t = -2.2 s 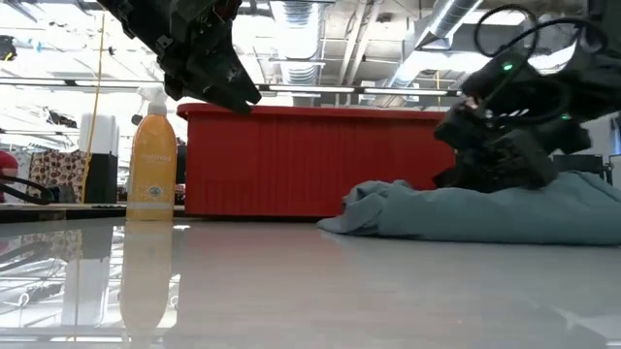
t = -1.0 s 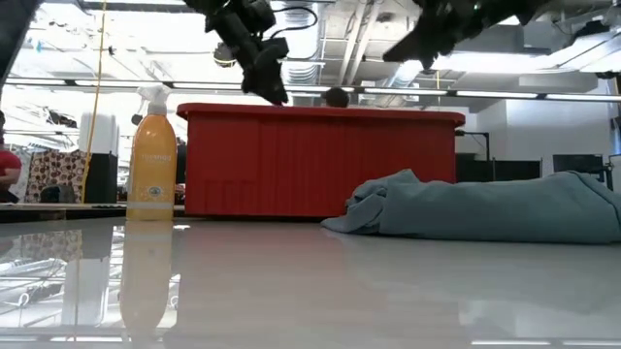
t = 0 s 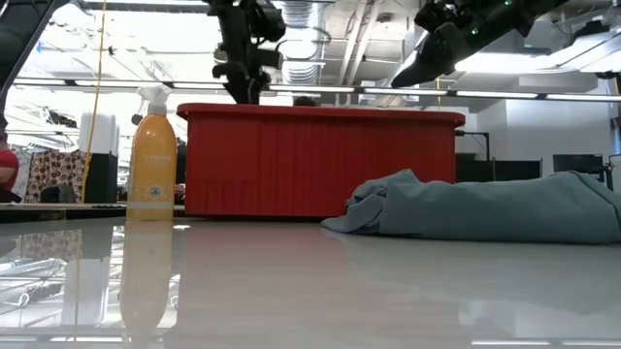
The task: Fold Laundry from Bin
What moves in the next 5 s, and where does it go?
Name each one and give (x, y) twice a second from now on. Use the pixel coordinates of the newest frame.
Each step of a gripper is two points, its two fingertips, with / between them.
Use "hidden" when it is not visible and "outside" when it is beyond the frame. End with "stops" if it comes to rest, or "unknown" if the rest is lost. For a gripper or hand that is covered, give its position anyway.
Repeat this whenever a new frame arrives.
turquoise shorts: hidden hidden (304, 53) (267, 53) (180, 190) (180, 195) (184, 199) (213, 196) (213, 198) (213, 198) (237, 171)
left gripper: (244, 120)/(255, 120) (264, 118)/(270, 118) outside outside (242, 54)/(248, 52) (223, 115)/(230, 112) (189, 112)/(195, 108) (143, 164)/(153, 155) (122, 172)/(136, 163) (59, 182)/(82, 173) (31, 189)/(47, 184)
right gripper: (391, 85)/(397, 87) (389, 80)/(396, 82) (382, 23)/(390, 27) outside outside (278, 116)/(294, 123) (278, 209)/(282, 215) (350, 167)/(355, 174) (352, 172)/(357, 179) (351, 170)/(356, 177) (354, 160)/(359, 168)

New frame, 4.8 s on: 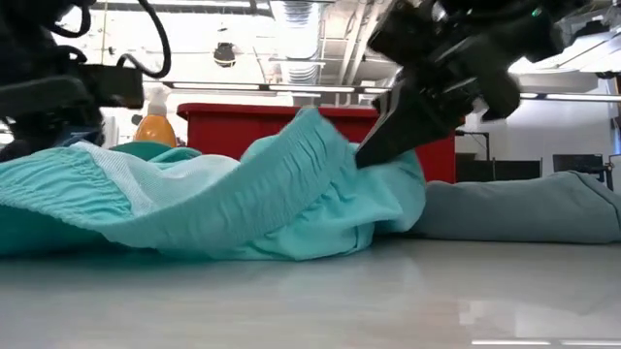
turquoise shorts: (215, 196) (270, 133) (313, 83) (313, 88) (311, 95) (298, 111) (284, 126) (281, 137) (291, 139) (301, 141) (338, 190)
left gripper: (31, 189)/(47, 184) outside outside outside outside outside outside (89, 79)/(95, 75) (44, 127)/(48, 122) (0, 174)/(0, 170) (3, 200)/(12, 195)
right gripper: (354, 160)/(359, 168) outside outside outside outside outside outside outside outside outside (605, 115)/(612, 115)

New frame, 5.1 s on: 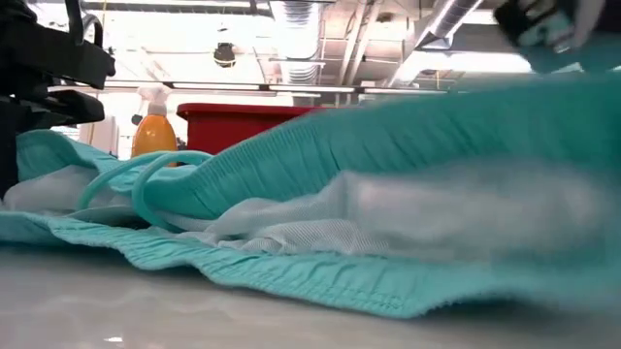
turquoise shorts: (340, 204) (335, 208) (340, 206) (324, 219) (311, 221) (308, 218) (310, 221) (310, 222) (313, 214) (320, 192) (308, 164)
left gripper: (2, 202)/(12, 196) (13, 199)/(22, 194) (7, 201)/(17, 196) (8, 201)/(18, 196) (5, 201)/(10, 196) (0, 195)/(0, 188) (0, 184)/(0, 174) outside outside outside outside
right gripper: (616, 141)/(619, 141) outside (464, 85)/(477, 92) (538, 188)/(551, 196) (596, 230)/(604, 237) (619, 213)/(619, 218) outside outside outside (574, 102)/(597, 109) outside

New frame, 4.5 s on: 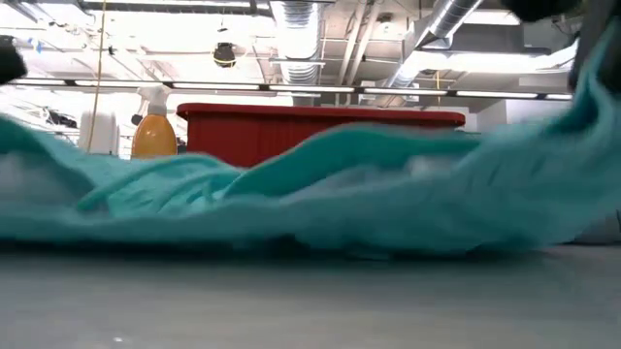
turquoise shorts: (320, 192) (308, 164) (296, 137) (300, 111) (302, 119) (295, 148) (320, 131) (323, 125) (318, 128) (334, 127) (338, 80)

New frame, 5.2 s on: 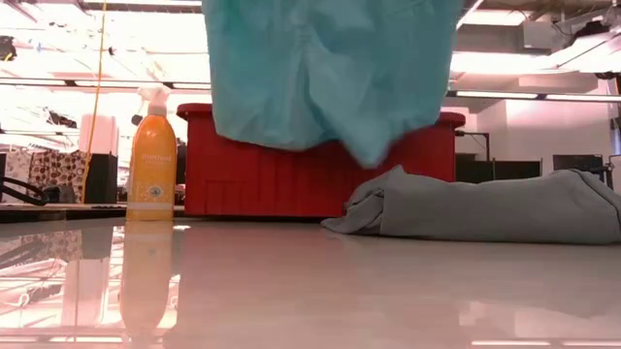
turquoise shorts: (330, 53) (343, 115) (343, 182) (360, 156) (358, 160) (335, 161) (335, 164) (335, 171) (305, 164) (249, 149) (228, 141)
left gripper: outside (89, 62)/(95, 58) (0, 171)/(0, 166) (0, 194)/(0, 189) outside outside (234, 86)/(313, 21) (237, 102)/(351, 28) (203, 78)/(289, 24) (135, 29)/(157, 12) outside
right gripper: outside outside outside outside outside outside outside (392, 31)/(402, 33) (424, 54)/(443, 60) (480, 101)/(515, 112) (497, 123)/(538, 136)

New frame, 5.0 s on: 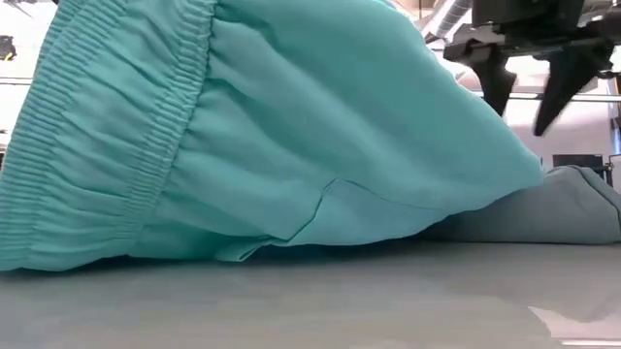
turquoise shorts: (228, 141) (227, 140) (209, 126) (213, 115) (207, 128) (180, 155) (171, 168) (165, 183) (160, 197) (160, 200) (160, 203)
right gripper: (497, 123)/(538, 136) (499, 141)/(529, 155) (512, 155)/(521, 158) (557, 54)/(566, 57) (496, 43)/(504, 45) (328, 98)/(334, 101) (278, 117)/(284, 121) (270, 152)/(278, 155) (267, 181)/(276, 183) (269, 166)/(275, 168) (264, 157)/(271, 160)

